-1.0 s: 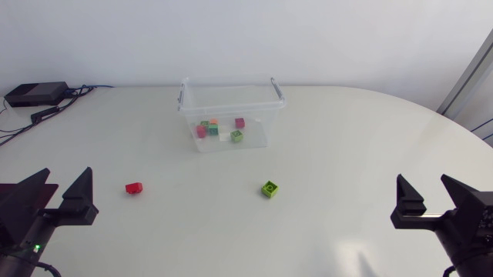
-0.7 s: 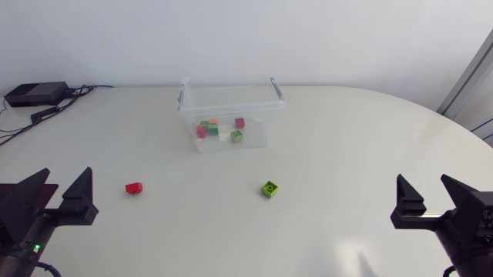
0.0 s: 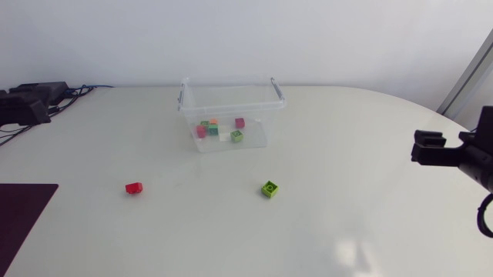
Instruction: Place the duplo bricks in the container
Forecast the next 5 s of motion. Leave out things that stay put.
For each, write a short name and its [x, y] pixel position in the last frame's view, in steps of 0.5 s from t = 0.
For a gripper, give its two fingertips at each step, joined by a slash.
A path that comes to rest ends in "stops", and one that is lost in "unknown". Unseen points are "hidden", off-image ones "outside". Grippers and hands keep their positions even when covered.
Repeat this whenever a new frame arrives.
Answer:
red duplo brick: [134, 188] [134, 188] [134, 188] [134, 188] [134, 188] [133, 190] [131, 184] [128, 174] [142, 147] [180, 94] [207, 114]
lime green duplo brick: [270, 189] [270, 189] [270, 189] [270, 189] hidden hidden hidden hidden [287, 116] [262, 93] [253, 111]
robot's left gripper: [11, 98]/[58, 95] [46, 169]/[66, 171] [102, 186]/[108, 203] [140, 183]/[141, 204] [147, 184]/[147, 192] [145, 149]/[145, 156] [134, 180]/[130, 205] [140, 191]/[139, 200] [135, 143]/[134, 150] [185, 72]/[188, 77] [204, 84]/[214, 93]
robot's right gripper: [409, 137]/[456, 139] [381, 182]/[411, 186] [355, 209]/[375, 194] [318, 214]/[333, 189] [289, 207]/[300, 184] [263, 198]/[273, 182] [274, 183]/[280, 175] [287, 166]/[294, 157] [277, 106]/[286, 99] [248, 84]/[256, 79] [240, 87]/[253, 80]

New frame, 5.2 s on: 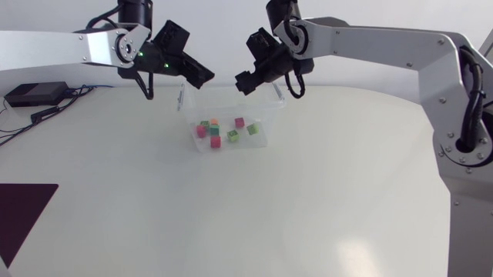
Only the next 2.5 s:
lime green duplo brick: [253, 129] [258, 131] [263, 132] stops
robot's left gripper: [198, 66]/[216, 79] [124, 8]/[159, 25] [76, 53]/[122, 69] [53, 107]/[101, 118] [49, 133]/[98, 142] [52, 151]/[100, 160]
robot's right gripper: [237, 92]/[257, 81] [292, 49]/[324, 35] [350, 96]/[391, 81] [400, 112]/[451, 102] [420, 141]/[477, 135] [419, 160]/[478, 155]

